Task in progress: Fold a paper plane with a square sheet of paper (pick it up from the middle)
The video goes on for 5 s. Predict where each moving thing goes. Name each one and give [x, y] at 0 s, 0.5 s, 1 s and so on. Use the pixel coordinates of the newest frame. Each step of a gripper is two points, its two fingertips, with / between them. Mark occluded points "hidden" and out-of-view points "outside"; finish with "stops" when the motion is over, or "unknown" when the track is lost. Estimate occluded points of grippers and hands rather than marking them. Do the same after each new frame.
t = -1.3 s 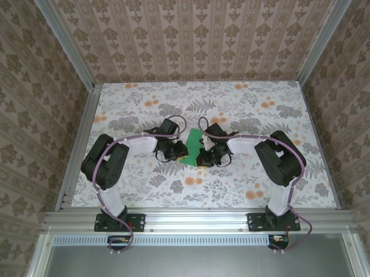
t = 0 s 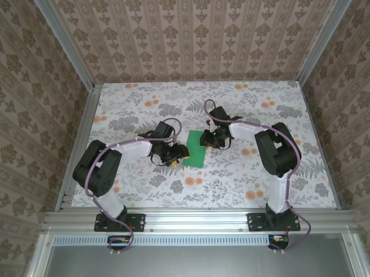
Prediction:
robot's left gripper: [178, 162]/[187, 157] [180, 164]/[189, 159] [184, 162]/[192, 157] [185, 161]/[192, 157] [191, 158]/[198, 155] [192, 157]/[198, 153] [192, 156]/[198, 153] [195, 150]/[202, 146] [196, 152]/[202, 148] [196, 151]/[200, 149] [195, 152]/[199, 150]

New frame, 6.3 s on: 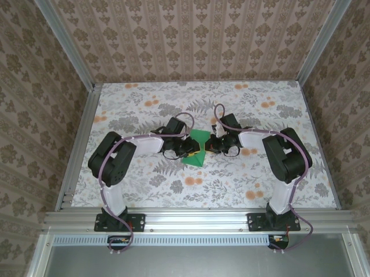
robot's right gripper: [204, 150]/[205, 150] [205, 150]/[205, 150] [205, 150]/[205, 150] [204, 150]/[205, 150] [204, 150]/[205, 151] [204, 151]/[204, 151] [203, 150]/[204, 151] [202, 149]/[205, 150] [204, 154]/[206, 154] [199, 162]/[200, 162] [199, 165]/[200, 165]

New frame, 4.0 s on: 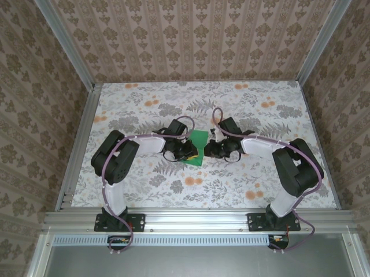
robot's left gripper: [195, 157]/[197, 156] [195, 157]/[196, 156] [195, 157]/[196, 156] [195, 157]/[196, 156] [195, 157]/[196, 156] [195, 157]/[196, 156] [194, 157]/[196, 156] [191, 153]/[192, 153] [189, 151]/[190, 150] [181, 142]/[182, 141] [186, 141]/[187, 141]
robot's right gripper: [204, 154]/[206, 155] [199, 162]/[200, 162] [199, 165]/[200, 165] [198, 164]/[199, 164] [199, 165]/[200, 166] stops

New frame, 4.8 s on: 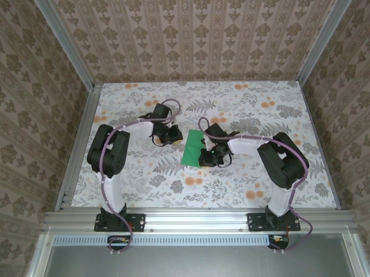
robot's left gripper: [180, 140]/[181, 140] [190, 144]/[191, 144] [189, 148]/[190, 147] [190, 149]/[191, 149] [191, 151]/[192, 151] [190, 151]/[191, 151] [190, 152]/[191, 151] [190, 152]/[191, 151] [190, 151]/[194, 149] [186, 152]/[192, 150] [187, 151]/[193, 148]
robot's right gripper: [201, 166]/[202, 166] [199, 160]/[200, 160] [197, 156]/[198, 156] [198, 157]/[200, 158] [196, 158]/[197, 158] [195, 159]/[197, 159] [198, 164]/[200, 164] [201, 168]/[203, 168] [202, 157]/[205, 158] [200, 148]/[206, 149] [204, 146]/[205, 147]

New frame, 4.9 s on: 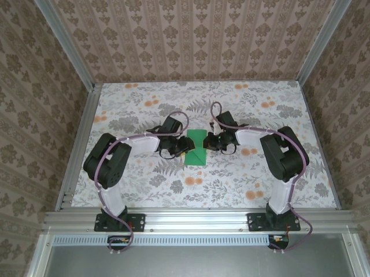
green paper sheet: [196, 147] [196, 147] [197, 147] [197, 147] [188, 136] [153, 118] [162, 118] [170, 121] [176, 126] [181, 131] [186, 136]
robot's left gripper: [186, 152]/[193, 149] [190, 151]/[195, 148] [193, 148]/[197, 146] [194, 148]/[194, 148] [182, 134]/[182, 134] [161, 120]/[161, 120] [171, 125]/[171, 125] [181, 130]/[181, 130] [185, 137]/[188, 140] [195, 127]/[205, 131] [177, 132]/[184, 131]
robot's right gripper: [203, 147]/[204, 147] [205, 147]/[206, 148] [205, 148]/[206, 148] [203, 144]/[209, 146] [214, 137]/[226, 141] [221, 133]/[236, 138] [239, 130]/[253, 139] [246, 131]/[260, 142] [248, 132]/[261, 143] [240, 135]/[253, 145] [220, 137]/[234, 144]

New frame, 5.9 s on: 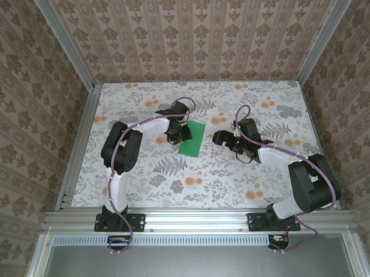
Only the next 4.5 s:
green paper sheet: [192, 138] [200, 143] [200, 143] [200, 143] [200, 143] [202, 144] [204, 146] stops
robot's left gripper: [183, 141]/[188, 140] [191, 146]/[196, 144] [191, 146]/[195, 144] [191, 146]/[195, 144] [191, 146]/[195, 144] [191, 146]/[195, 144] [193, 146]/[199, 143] [197, 143]/[202, 141] stops
robot's right gripper: [214, 138]/[227, 144] [208, 151]/[219, 157] [205, 159]/[213, 164] [204, 158]/[209, 162] [202, 157]/[206, 160] [202, 156]/[206, 159] [210, 158]/[210, 158] [214, 165]/[214, 165] [209, 159]/[209, 159] [204, 151]/[204, 151]

